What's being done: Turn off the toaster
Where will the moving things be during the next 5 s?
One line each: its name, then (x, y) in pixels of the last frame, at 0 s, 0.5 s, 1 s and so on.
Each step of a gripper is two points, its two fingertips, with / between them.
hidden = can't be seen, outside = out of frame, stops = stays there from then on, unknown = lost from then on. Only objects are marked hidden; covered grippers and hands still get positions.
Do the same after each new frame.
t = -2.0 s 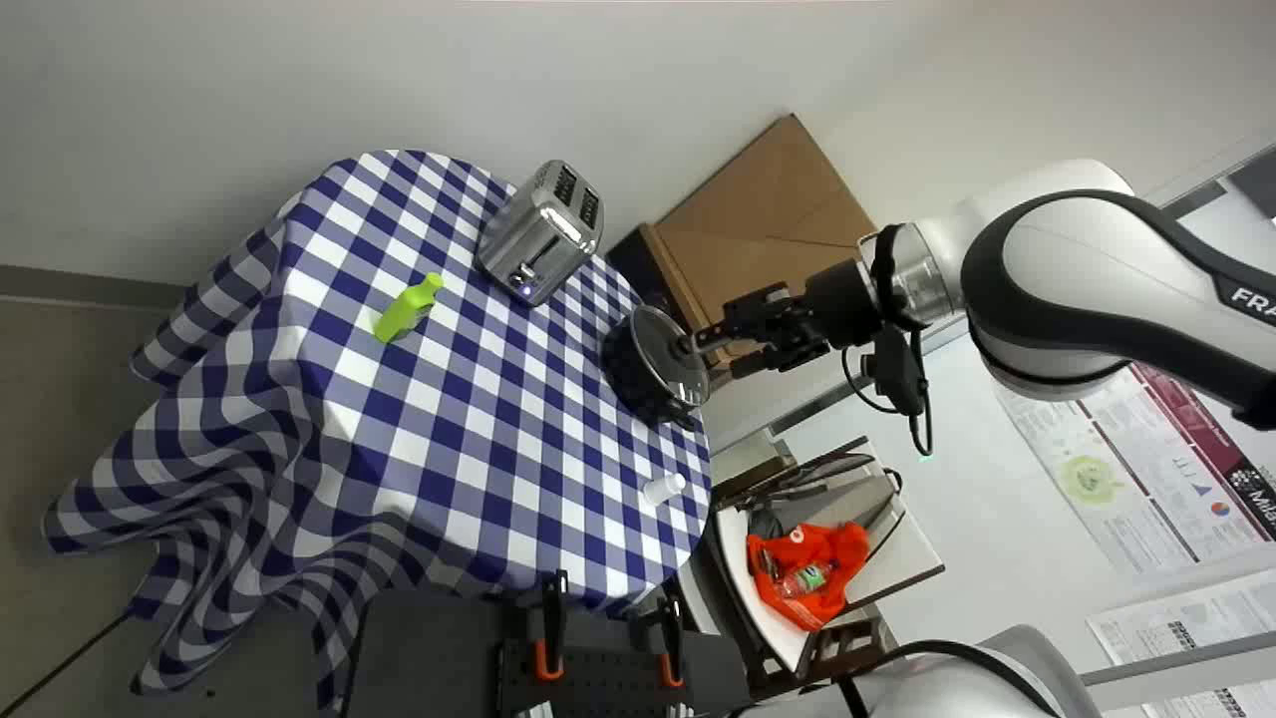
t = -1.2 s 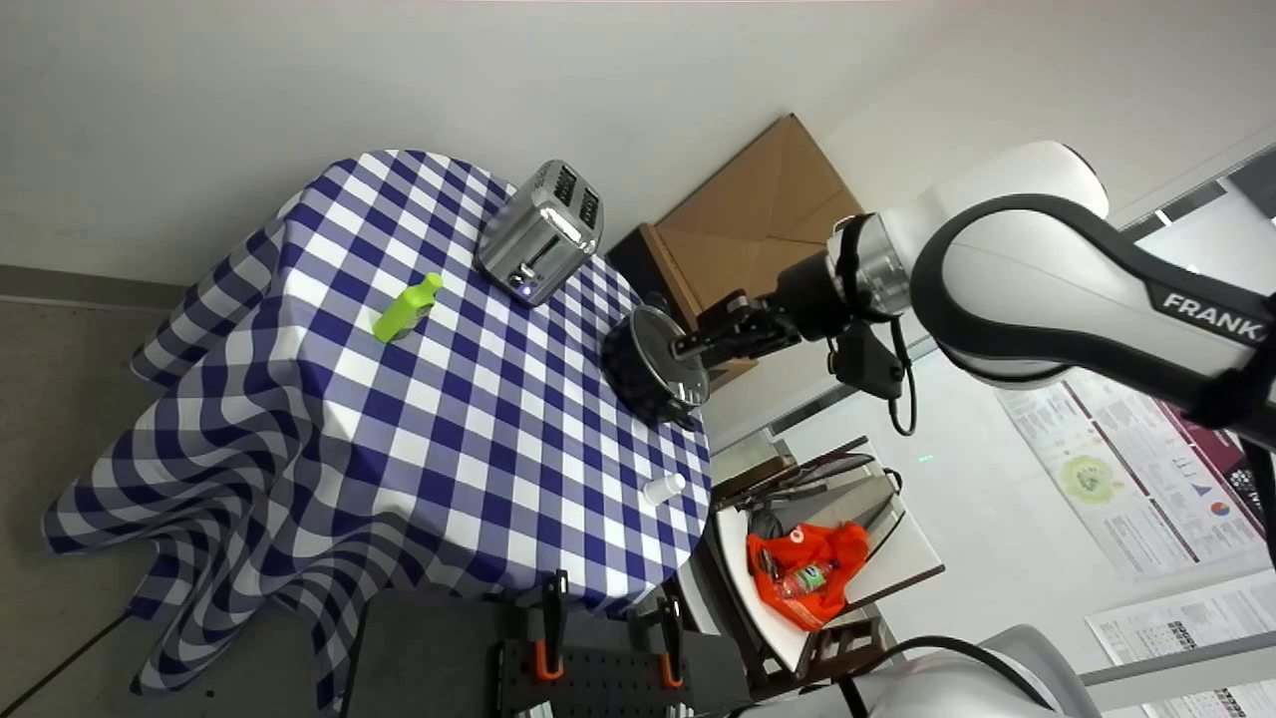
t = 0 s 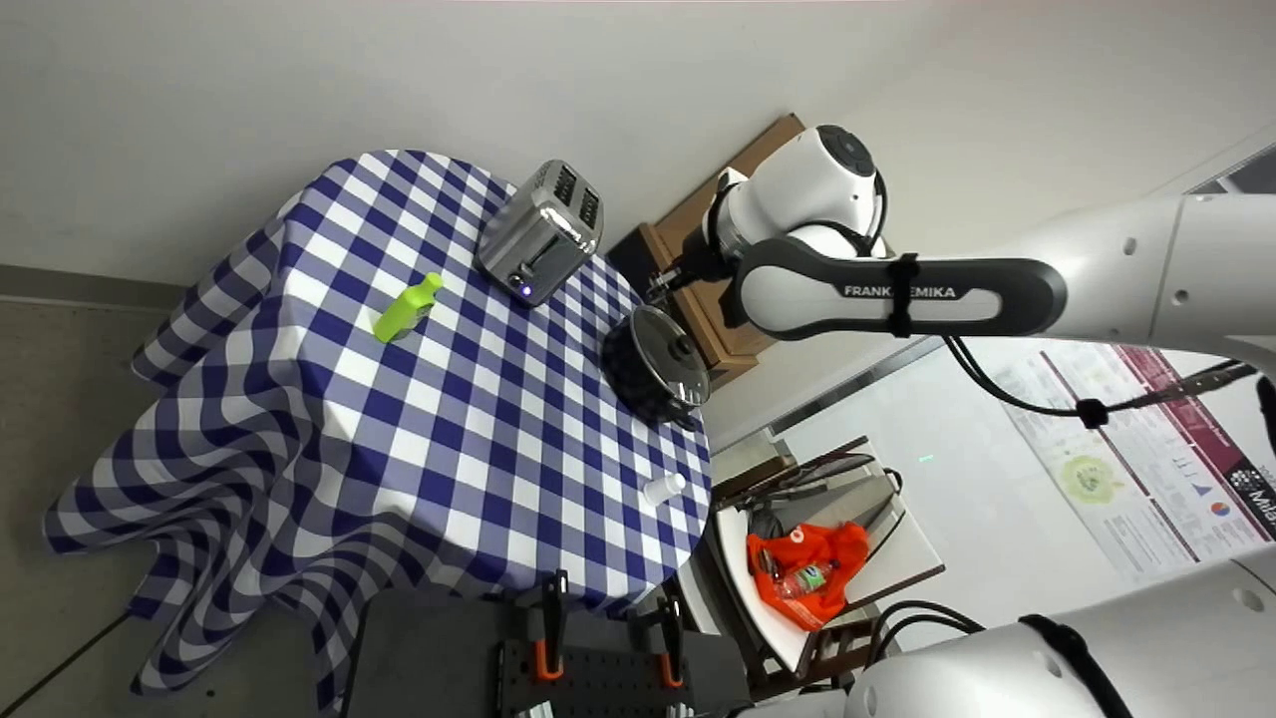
gripper: (651, 294)/(651, 294) (597, 278)/(597, 279) (570, 288)/(570, 288) (546, 296)/(546, 296) (536, 299)/(535, 299) (519, 302)/(518, 302) stops

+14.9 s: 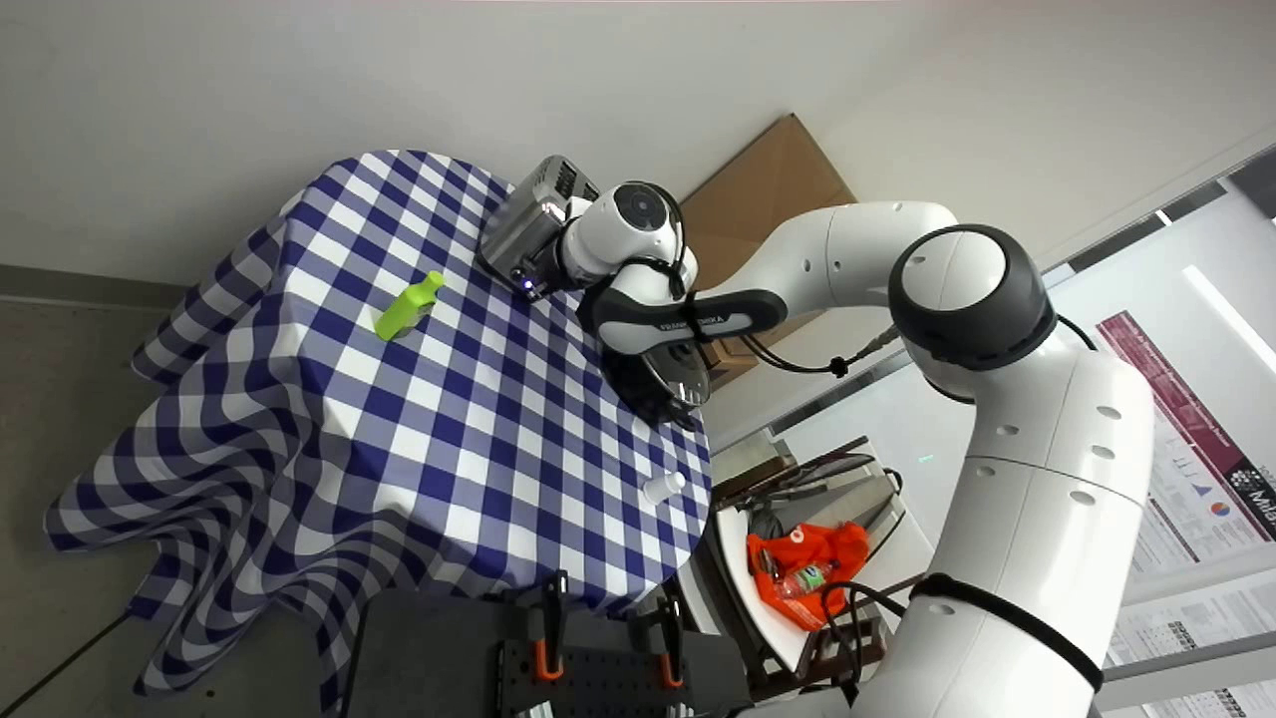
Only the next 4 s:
gripper: (537, 293)/(537, 294) (537, 293)/(537, 293) (534, 295)/(534, 295) (523, 288)/(522, 288) (519, 291)/(519, 292) (548, 288)/(548, 288) (596, 296)/(595, 296) (632, 333)/(631, 332) (646, 362)/(634, 350)

